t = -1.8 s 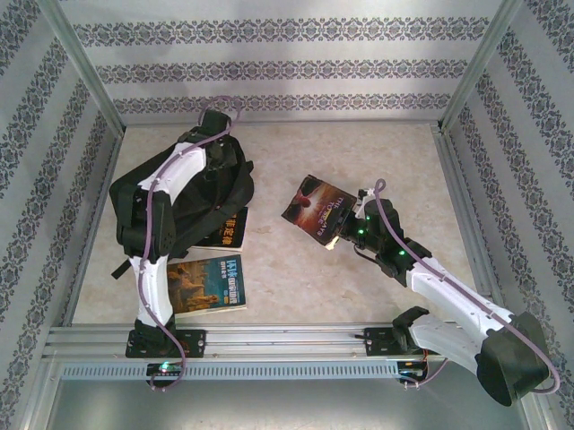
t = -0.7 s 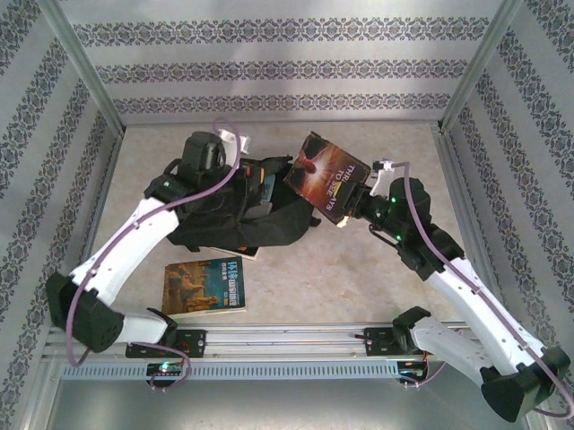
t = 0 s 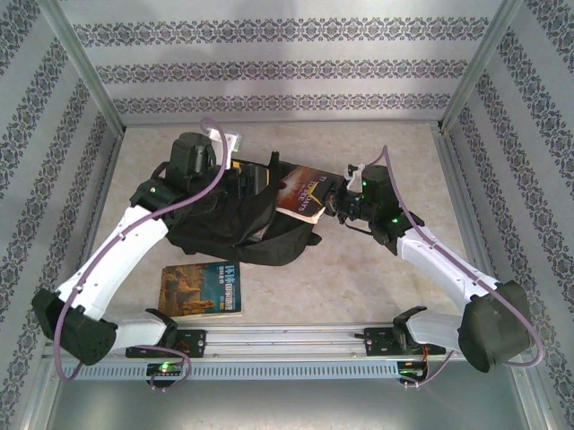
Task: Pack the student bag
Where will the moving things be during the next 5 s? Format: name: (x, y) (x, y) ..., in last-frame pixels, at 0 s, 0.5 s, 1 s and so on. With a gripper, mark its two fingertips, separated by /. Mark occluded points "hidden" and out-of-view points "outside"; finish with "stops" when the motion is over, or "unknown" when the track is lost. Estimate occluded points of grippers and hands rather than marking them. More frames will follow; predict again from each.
black backpack: (238, 212) (236, 211) (232, 206) (230, 204) (230, 202) (226, 195) (219, 183) (215, 170) stops
dark red Three Days to See book: (305, 193) (301, 194) (297, 201) (283, 199) (251, 192) (218, 188) hidden hidden hidden hidden hidden
teal and orange book: (201, 289) (201, 289) (201, 289) (201, 289) (201, 289) (201, 289) (201, 289) (201, 289) (204, 288) (207, 286) (249, 276)
black book with orange title: (229, 236) hidden (228, 237) (228, 237) (228, 237) (228, 237) (229, 236) (231, 234) (231, 233) (232, 231) (235, 227)
robot's left gripper: (244, 168)/(266, 174) (256, 171)/(275, 175) (252, 165)/(253, 166) (244, 159)/(245, 159) (244, 156)/(246, 156) (240, 143)/(242, 143) (206, 121)/(208, 121) (206, 122)/(220, 117) (184, 223)/(207, 210) (217, 279)/(243, 269) (287, 257)/(312, 252)
robot's right gripper: (309, 192)/(309, 194) (305, 192)/(306, 194) (307, 201)/(309, 203) (300, 209)/(301, 210) (266, 191)/(267, 193) (212, 178)/(222, 188) (242, 154)/(262, 163) (275, 187)/(295, 190) (273, 232)/(291, 230) (293, 234)/(314, 234) (315, 229)/(336, 231)

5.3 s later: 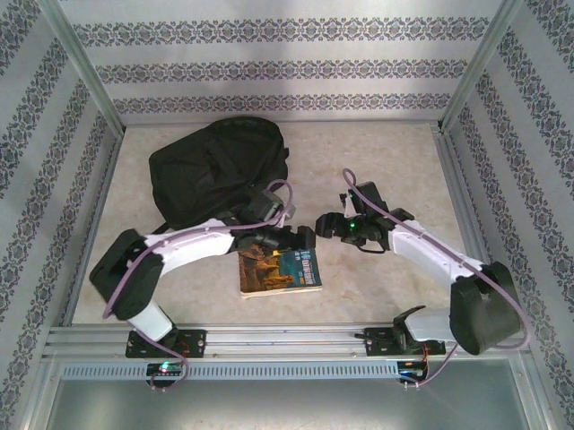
teal and orange book: (280, 268) (279, 268) (275, 268) (271, 263) (273, 259) (277, 253) (286, 249) (290, 255) (285, 255) (285, 247) (286, 235)
robot's left gripper: (289, 249)/(314, 245) (235, 270)/(261, 262) (234, 273)/(259, 265) (234, 273)/(259, 265) (234, 272)/(258, 265) (225, 230)/(252, 233) (235, 212)/(256, 236) (261, 233)/(267, 256) (270, 243)/(271, 249) (266, 245)/(266, 247) (262, 236)/(263, 239)
robot's right gripper: (318, 230)/(338, 235) (302, 250)/(318, 256) (295, 254)/(308, 258) (300, 246)/(303, 248) (296, 244)/(296, 244) (298, 220)/(298, 220) (302, 226)/(302, 226) (305, 235)/(305, 235) (303, 234)/(303, 234) (308, 233)/(323, 208) (307, 238)/(324, 212)

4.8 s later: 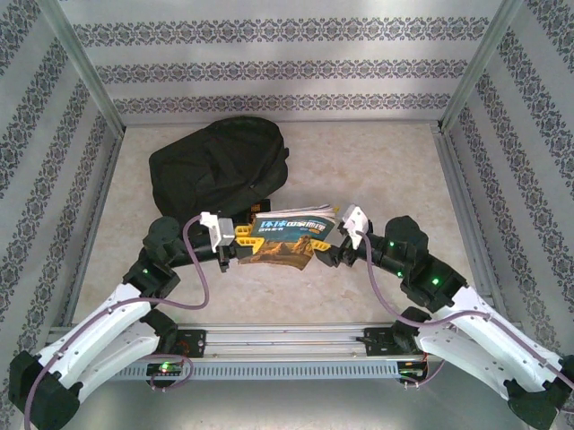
teal and orange book: (287, 236) (285, 234) (289, 238) (277, 191) (266, 174) (254, 156) (243, 142) (241, 145) (244, 150) (289, 156) (334, 185)
robot's left gripper: (263, 235)/(263, 238) (262, 234)/(263, 237) (270, 235)/(271, 237) (259, 194)/(261, 196) (226, 155)/(227, 154) (226, 152)/(226, 151) (229, 152)/(228, 151) (226, 159)/(226, 157) (229, 161)/(228, 159) (234, 168)/(240, 158) (253, 142)/(273, 137)
robot's right gripper: (311, 239)/(328, 215) (302, 232)/(304, 227) (307, 237)/(307, 235) (320, 208)/(337, 195) (314, 169)/(324, 181) (279, 162)/(280, 186) (266, 151)/(261, 172) (281, 141)/(278, 152) (277, 147)/(277, 155) (304, 154)/(305, 155) (354, 182)/(357, 183)

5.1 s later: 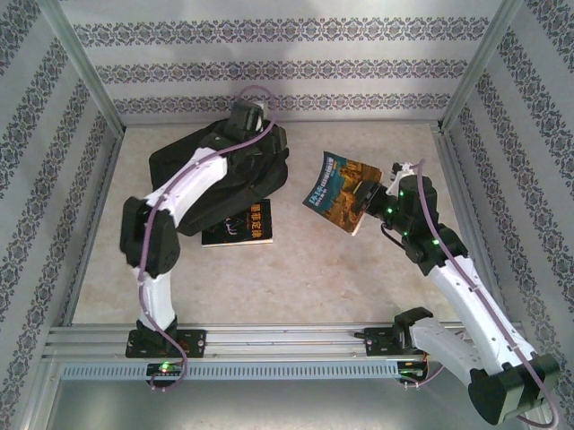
black backpack: (218, 172) (218, 172) (218, 175) (218, 179) (218, 177) (218, 177) (220, 182) (226, 192) (232, 202) (235, 210) (234, 213)
teal and orange book: (343, 192) (347, 205) (346, 204) (352, 199) (354, 197) (348, 197) (350, 196) (351, 192) stops
robot's left gripper: (260, 140)/(280, 138) (269, 153)/(279, 154) (269, 155)/(269, 155) (262, 141)/(262, 142) (253, 212)/(256, 214) (256, 168)/(275, 171) (269, 160)/(283, 161) (272, 160)/(272, 160) (258, 157)/(258, 157) (266, 223)/(267, 224) (269, 219)/(272, 219)
robot's right gripper: (358, 187)/(360, 188) (362, 199)/(365, 201) (361, 200)/(363, 202) (367, 189)/(369, 190) (370, 190)/(372, 191) (363, 188)/(365, 190) (363, 193)/(366, 194) (360, 200)/(363, 201) (367, 186)/(369, 187) stops

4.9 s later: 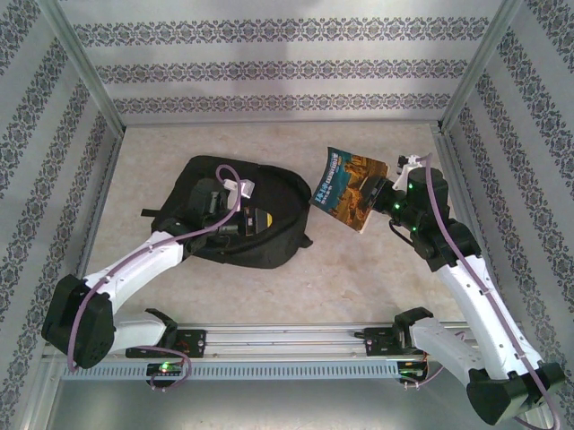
black backpack: (234, 213) (235, 213) (235, 213) (235, 213) (235, 213) (235, 213) (235, 213) (235, 214) (231, 213) (223, 211) (220, 209)
teal and orange book: (350, 188) (348, 192) (352, 194) (350, 194) (349, 194) (347, 193) (315, 198) (295, 200) (292, 202) (285, 206) (267, 202)
robot's left gripper: (268, 219)/(271, 219) (268, 218)/(276, 218) (287, 218)/(301, 227) (286, 227)/(292, 232) (287, 224)/(288, 224) (259, 204)/(259, 204) (246, 197)/(251, 198) (239, 174)/(260, 180) (259, 187)/(260, 187) (232, 166)/(233, 166) (231, 166)/(232, 166)
robot's right gripper: (365, 182)/(367, 184) (363, 186)/(366, 187) (366, 188)/(368, 189) (365, 191)/(368, 192) (365, 192)/(368, 193) (362, 187)/(365, 188) (325, 192)/(326, 194) (309, 188)/(310, 191) (309, 189)/(310, 192) (307, 199)/(308, 201) (285, 191)/(286, 194)

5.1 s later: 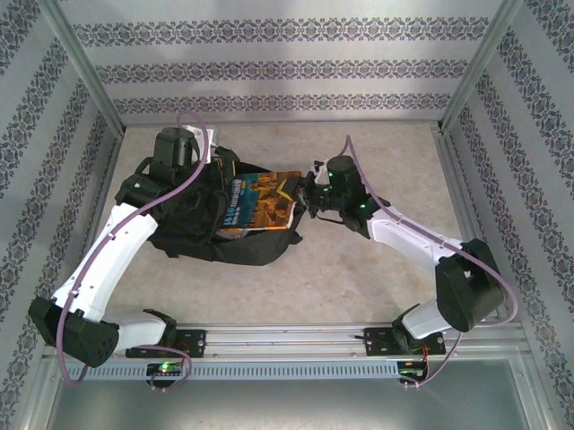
black backpack: (219, 209) (219, 209) (218, 206) (216, 202) (214, 198) (212, 186) stops
teal and orange book: (261, 201) (251, 202) (245, 199) (226, 197) (207, 196) (218, 183) (217, 179) (220, 183) (220, 183) (220, 184) hidden
black book with orange title: hidden hidden hidden hidden hidden (241, 225) (241, 225) (241, 225) (241, 225) (253, 234) (272, 237)
robot's left gripper: (231, 166)/(232, 166) (228, 163)/(230, 163) (226, 159)/(228, 159) (230, 159)/(232, 159) (209, 143)/(211, 143) (199, 122)/(200, 121) (211, 127)/(212, 127) (226, 168)/(227, 167) (229, 172)/(230, 171) (226, 169)/(229, 167) (238, 173)/(257, 172)
robot's right gripper: (278, 191)/(279, 193) (266, 190)/(267, 193) (260, 185)/(261, 188) (229, 187)/(230, 189) (211, 183)/(228, 195) (249, 168)/(268, 171) (272, 220)/(288, 221) (270, 234)/(282, 239) (265, 227)/(273, 232) (277, 234)/(278, 235) (299, 238)/(299, 238)

